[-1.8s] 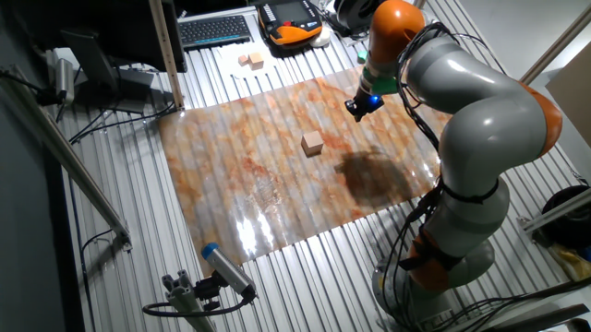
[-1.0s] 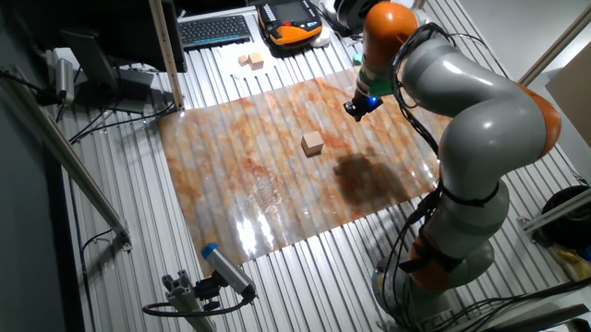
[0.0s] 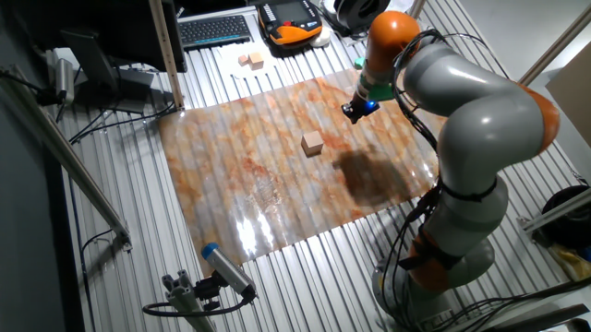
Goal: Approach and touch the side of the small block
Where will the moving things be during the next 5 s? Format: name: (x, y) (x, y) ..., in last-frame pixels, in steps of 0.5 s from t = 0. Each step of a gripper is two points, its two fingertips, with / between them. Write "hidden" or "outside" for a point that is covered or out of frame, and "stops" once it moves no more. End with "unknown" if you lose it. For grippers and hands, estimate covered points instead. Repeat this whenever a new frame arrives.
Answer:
gripper: (352, 121)/(352, 121) (339, 125)/(339, 125) (334, 131)/(334, 131) (329, 135)/(329, 135) (328, 137)/(328, 137) (326, 139)/(326, 139) (325, 139)/(325, 139) (323, 138)/(323, 138) (322, 139)/(322, 139) (322, 138)/(322, 138) (326, 134)/(326, 134)

